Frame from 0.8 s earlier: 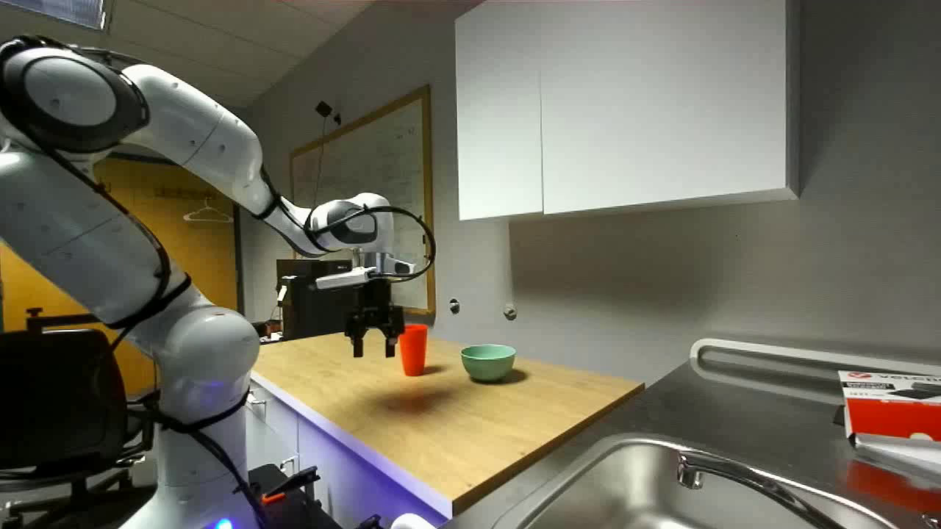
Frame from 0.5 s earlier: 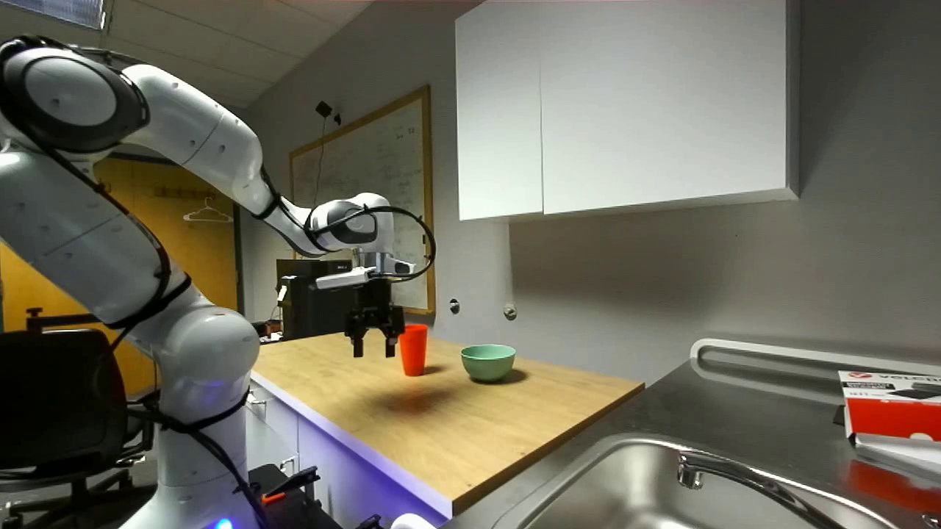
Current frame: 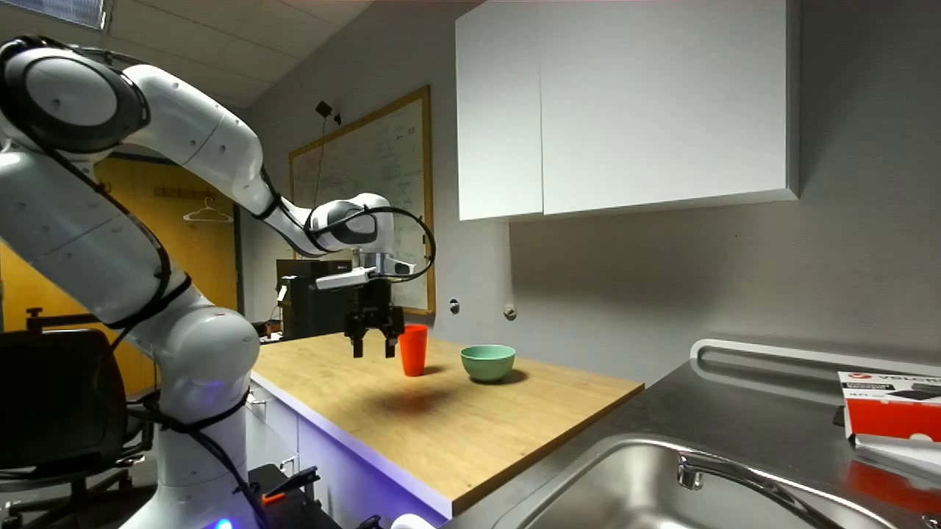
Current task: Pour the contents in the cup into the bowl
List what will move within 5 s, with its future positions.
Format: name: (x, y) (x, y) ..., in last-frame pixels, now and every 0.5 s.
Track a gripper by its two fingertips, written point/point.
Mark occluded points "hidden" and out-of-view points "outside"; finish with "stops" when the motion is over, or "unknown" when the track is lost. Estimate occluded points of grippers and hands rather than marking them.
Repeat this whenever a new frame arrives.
red plastic cup: (413, 350) (413, 350) (413, 350) (413, 350) (414, 349) (419, 347) (420, 343) (422, 325) (444, 313) (452, 312) (457, 313)
gripper: (391, 356)/(361, 357) (393, 342)/(363, 343) (399, 321)/(370, 324) (410, 319)/(382, 321) (419, 325)/(395, 325) (416, 336)/(405, 335) (415, 334)/(413, 333) (415, 312)/(414, 312) (438, 297)/(436, 296) (450, 304)/(449, 303) (454, 301)/(453, 300)

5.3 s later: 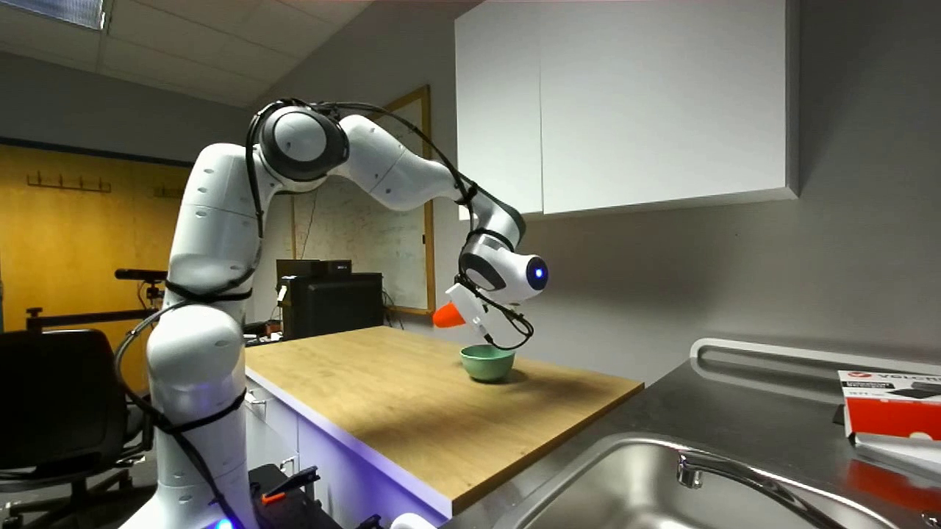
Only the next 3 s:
red plastic cup: (456, 313) (452, 303) (453, 296) (455, 290) (457, 284) stops
gripper: (456, 301)/(455, 299) (455, 293)/(455, 292) (456, 281)/(456, 280) (461, 280)/(460, 279) (463, 275)/(463, 274) stops

